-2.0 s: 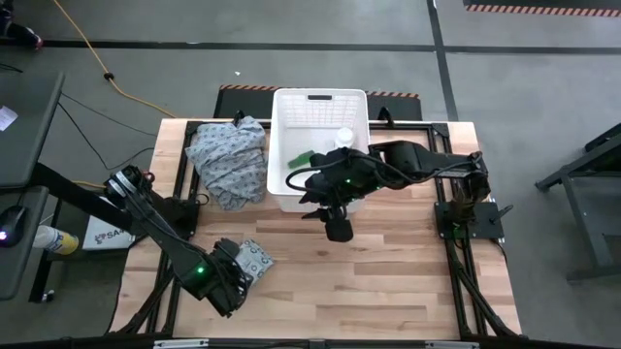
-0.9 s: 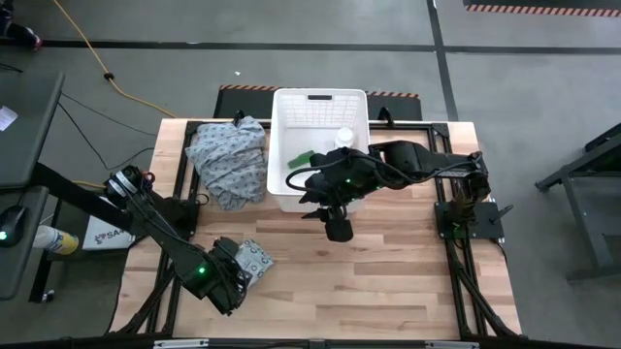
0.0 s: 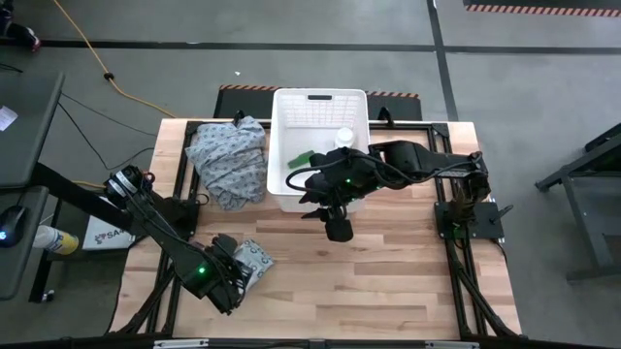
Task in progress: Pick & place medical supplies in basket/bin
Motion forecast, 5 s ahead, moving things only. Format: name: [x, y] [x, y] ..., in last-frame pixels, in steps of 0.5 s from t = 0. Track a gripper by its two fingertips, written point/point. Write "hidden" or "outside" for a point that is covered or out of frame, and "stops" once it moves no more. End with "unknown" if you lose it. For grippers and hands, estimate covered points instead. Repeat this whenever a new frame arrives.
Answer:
robot's left gripper: [221, 257]/[238, 265] [222, 260]/[244, 271] [224, 263]/[244, 273] [224, 268]/[243, 276] [226, 262]/[243, 269] [220, 254]/[238, 262] [225, 258]/[241, 265] [229, 263]/[243, 269] [232, 264]/[243, 269] [235, 264]/[242, 267] [240, 264]/[241, 264]

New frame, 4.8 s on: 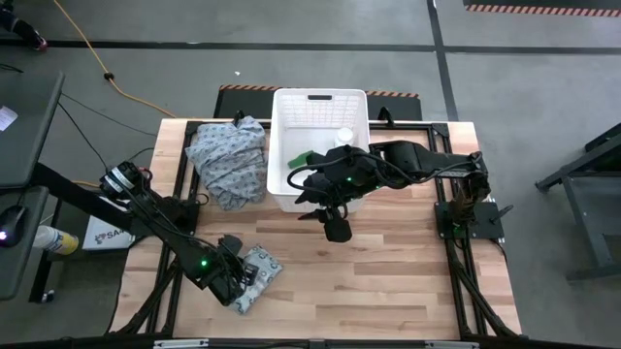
silver-blue printed pouch: [256, 279] [256, 279] [255, 280] [257, 282] [258, 280] [262, 274] [280, 249] [290, 208] [300, 166] [303, 137] [307, 117]
robot's left gripper: [239, 264]/[241, 265] [240, 263]/[241, 264] [238, 262]/[239, 263] [241, 266]/[242, 266] [240, 261]/[241, 261] [245, 255]/[246, 255] [264, 228]/[265, 229] [276, 179]/[277, 180] [289, 146]/[290, 146] [288, 119]/[289, 119] [289, 97]/[291, 97]
robot's right gripper: [299, 219]/[295, 205] [299, 219]/[295, 205] [298, 215]/[295, 201] [297, 212]/[294, 198] [301, 193]/[300, 179] [319, 159]/[321, 145] [330, 147]/[332, 133] [346, 136]/[348, 123] [365, 125]/[368, 113] [378, 102]/[383, 92] [390, 90]/[396, 80]

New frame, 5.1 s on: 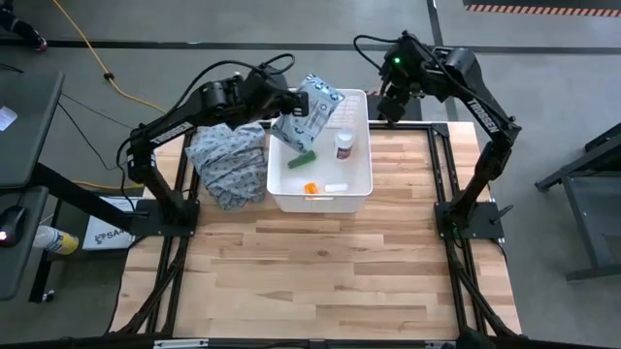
silver-blue printed pouch: [308, 113] [313, 122] [313, 135] [311, 136] [309, 137] [307, 137] [306, 139] [307, 139] [309, 142] [311, 149] [308, 149]
robot's left gripper: [292, 97]/[293, 97] [302, 105]/[303, 105] [304, 115]/[306, 115] [303, 121]/[304, 121] [301, 118]/[302, 118] [301, 122]/[302, 122] [301, 123]/[302, 123] [303, 119]/[305, 120] [306, 120]/[307, 120] [308, 131]/[309, 131] [307, 129]/[312, 130]
robot's right gripper: [390, 90]/[396, 81] [390, 91]/[396, 82] [388, 92]/[395, 83] [385, 95]/[392, 86] [383, 98]/[389, 89] [383, 98]/[388, 89] [381, 97]/[388, 87] [381, 97]/[387, 87] [378, 94]/[385, 84] stops

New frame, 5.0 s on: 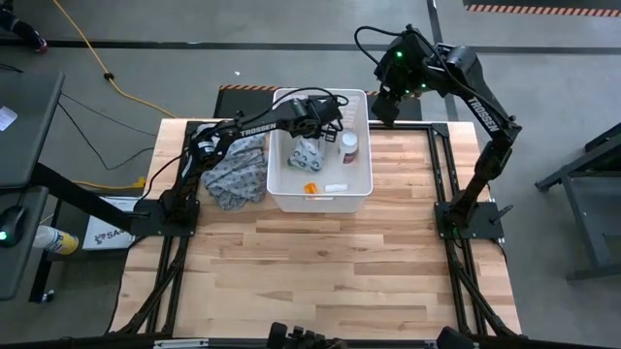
robot's left gripper: [307, 129]/[312, 130] [312, 128]/[321, 131] [313, 115]/[327, 119] [296, 106]/[310, 112] [275, 109]/[288, 118] [250, 133]/[259, 147] [224, 150]/[227, 169] [207, 155]/[211, 171] [214, 184]/[213, 199] [224, 200]/[221, 214] [234, 207]/[232, 220]
robot's right gripper: [375, 96]/[381, 86] [374, 97]/[381, 87] [375, 97]/[381, 87] [376, 96]/[381, 86] [376, 95]/[382, 85] [379, 93]/[384, 83] [361, 114]/[365, 106] [352, 125]/[351, 116] [361, 141]/[356, 131] [389, 160]/[381, 148] [416, 179]/[405, 166]

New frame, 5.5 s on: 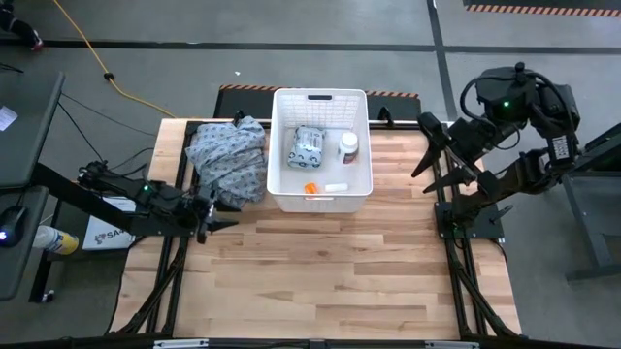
robot's left gripper: [241, 211]/[238, 224] [242, 212]/[239, 225] [242, 212]/[239, 225] [242, 209]/[240, 222] [242, 208]/[240, 221] [242, 208]/[240, 221] [242, 208]/[240, 221] [242, 208]/[240, 221] [242, 208]/[240, 221] [241, 202]/[241, 215] [240, 194]/[242, 207]
robot's right gripper: [421, 191]/[410, 178] [433, 198]/[422, 185] [462, 194]/[450, 180] [496, 187]/[484, 173] [524, 189]/[513, 174] [507, 199]/[498, 186] [477, 203]/[470, 190] [434, 210]/[427, 198] [413, 216]/[407, 205] [402, 214]/[398, 202] [400, 215]/[397, 205]

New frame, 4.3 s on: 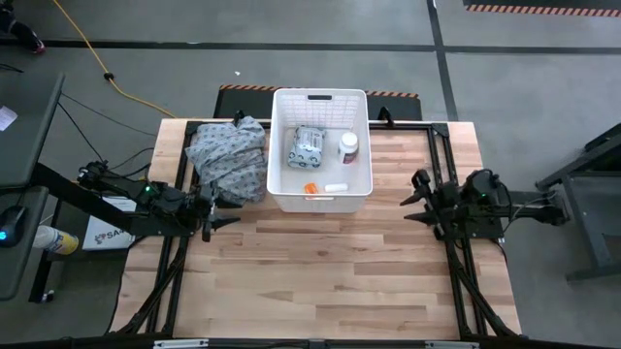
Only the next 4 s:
robot's left gripper: [242, 207]/[240, 220] [241, 198]/[242, 211] [240, 194]/[242, 207] stops

